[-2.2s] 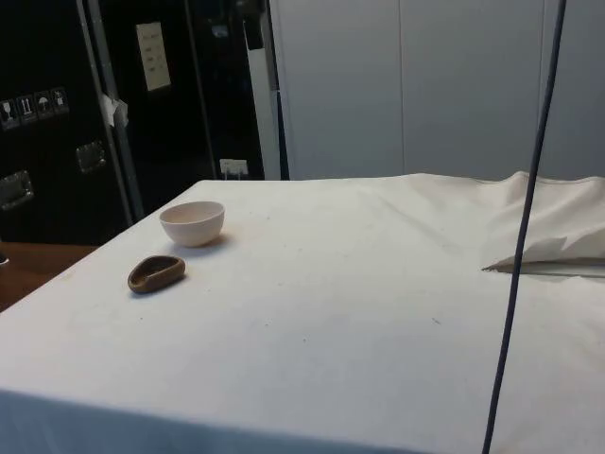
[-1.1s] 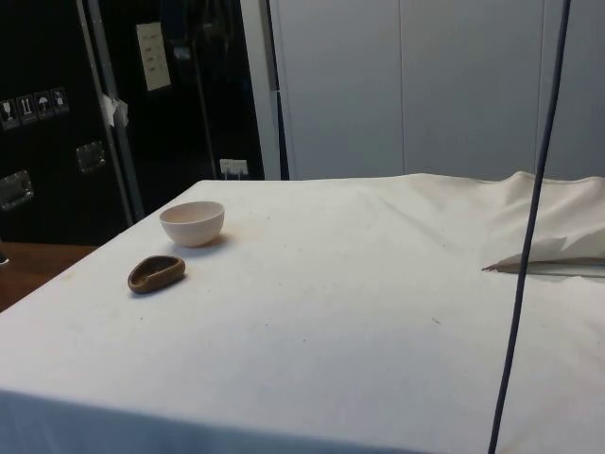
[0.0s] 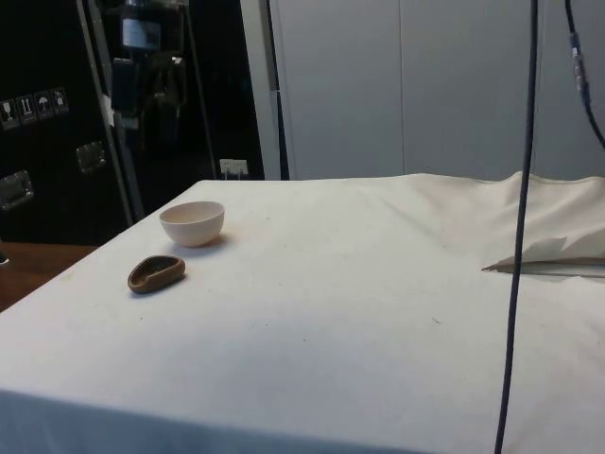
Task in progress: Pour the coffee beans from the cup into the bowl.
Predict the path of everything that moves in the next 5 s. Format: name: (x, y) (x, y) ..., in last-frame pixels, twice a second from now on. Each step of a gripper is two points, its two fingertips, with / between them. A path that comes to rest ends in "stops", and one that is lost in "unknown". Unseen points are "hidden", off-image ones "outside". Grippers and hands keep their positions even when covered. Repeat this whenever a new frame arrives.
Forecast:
robot gripper: (136, 150)/(170, 140) (136, 182)/(169, 170) (144, 203)/(178, 190) (144, 218)/(179, 202) (146, 232)/(178, 215) (146, 243)/(178, 225) (149, 248)/(181, 230) (151, 250)/(183, 232) (153, 253)/(184, 235) (153, 256)/(184, 237) (152, 259)/(183, 238)

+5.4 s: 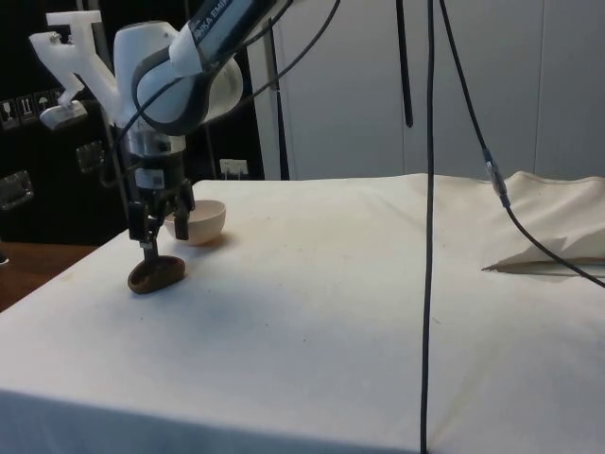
brown wooden cup: (157, 274) (157, 274) (157, 274) (157, 274) (157, 274) (158, 274) (158, 274) (156, 268) (151, 254) (145, 227) (139, 200)
robot gripper: (152, 262)/(182, 239) (151, 266)/(182, 244) (150, 270)/(182, 248) (151, 271)/(183, 249) (152, 271)/(184, 250) (158, 269)/(179, 255) (164, 268)/(173, 261) (164, 261)/(169, 257) (159, 247)/(164, 244) (154, 221)/(158, 217) (148, 194)/(152, 191)

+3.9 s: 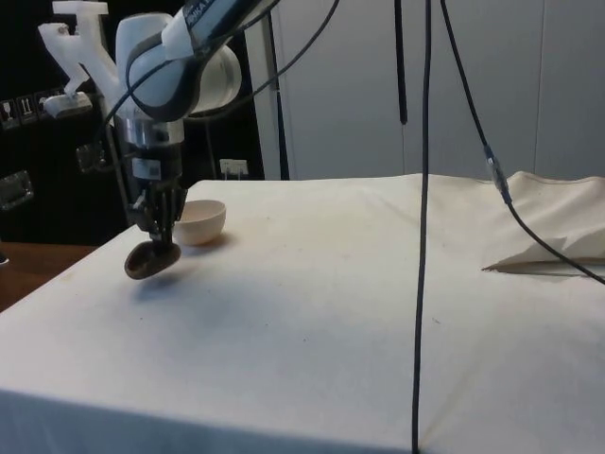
brown wooden cup: (152, 259) (146, 232) (140, 206) (134, 179) (140, 153) (145, 128) (156, 120) (168, 121) (182, 126) (195, 133) (196, 135)
robot gripper: (161, 253)/(165, 249) (155, 226)/(159, 223) (149, 200)/(153, 196) (143, 173)/(147, 170) (148, 147)/(153, 145) (153, 121)/(158, 120) (162, 113)/(167, 111) (174, 113)/(179, 111) (187, 120)/(191, 118) (199, 127)/(204, 125) (200, 129)/(205, 127)

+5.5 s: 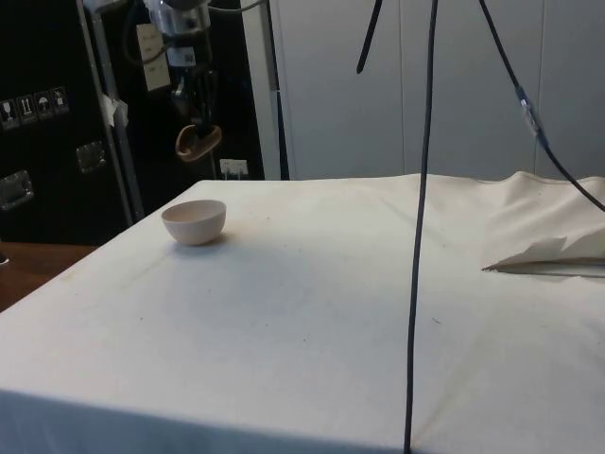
brown wooden cup: (198, 143) (199, 149) (200, 156) (202, 161) (206, 164) (206, 166) (203, 168) (201, 170) (200, 171) (200, 167) (196, 162)
robot gripper: (202, 136)/(207, 134) (203, 143)/(208, 141) (205, 150)/(209, 147) (207, 156)/(212, 153) (211, 158)/(215, 155) (210, 159)/(215, 156) (207, 160)/(211, 158) (204, 163)/(208, 160) (203, 163)/(208, 160) (202, 158)/(207, 155) (199, 152)/(204, 149)

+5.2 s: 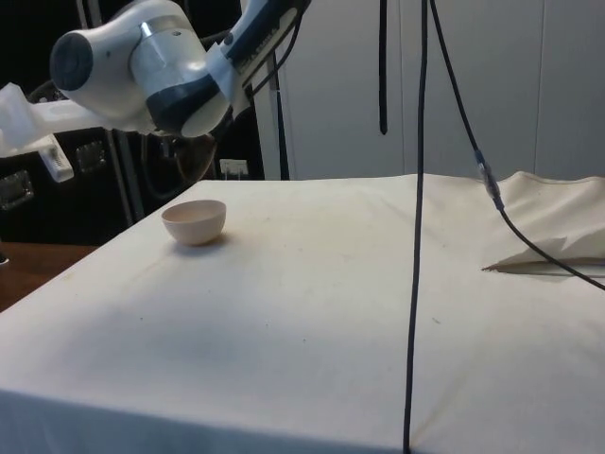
brown wooden cup: (195, 160) (189, 158) (188, 157) (186, 154) (181, 152) (179, 149) (177, 146) (174, 147) (176, 152) (177, 152) (174, 145)
robot gripper: (198, 149)/(202, 147) (192, 148)/(197, 145) (191, 147)/(196, 144) (189, 144)/(193, 141) (184, 142)/(189, 139) (182, 139)/(186, 136) (180, 135)/(184, 132) (177, 136)/(181, 133) (178, 142)/(183, 139) (178, 141)/(183, 138) (176, 135)/(180, 132)

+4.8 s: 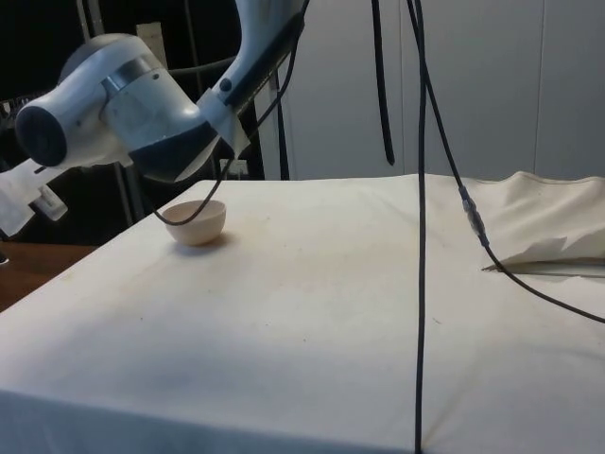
brown wooden cup: (175, 147) (172, 145) (171, 146) (173, 146) (179, 145) (184, 145) (190, 144) (196, 141) (203, 141) (211, 144) (218, 147)
robot gripper: (177, 136)/(181, 133) (174, 135)/(178, 132) (172, 135)/(177, 132) (175, 135)/(180, 132) (181, 135)/(186, 132) (187, 134)/(191, 132) (192, 133)/(197, 130) (199, 130)/(203, 128) (206, 130)/(210, 127) (214, 132)/(219, 129) (221, 134)/(226, 131)

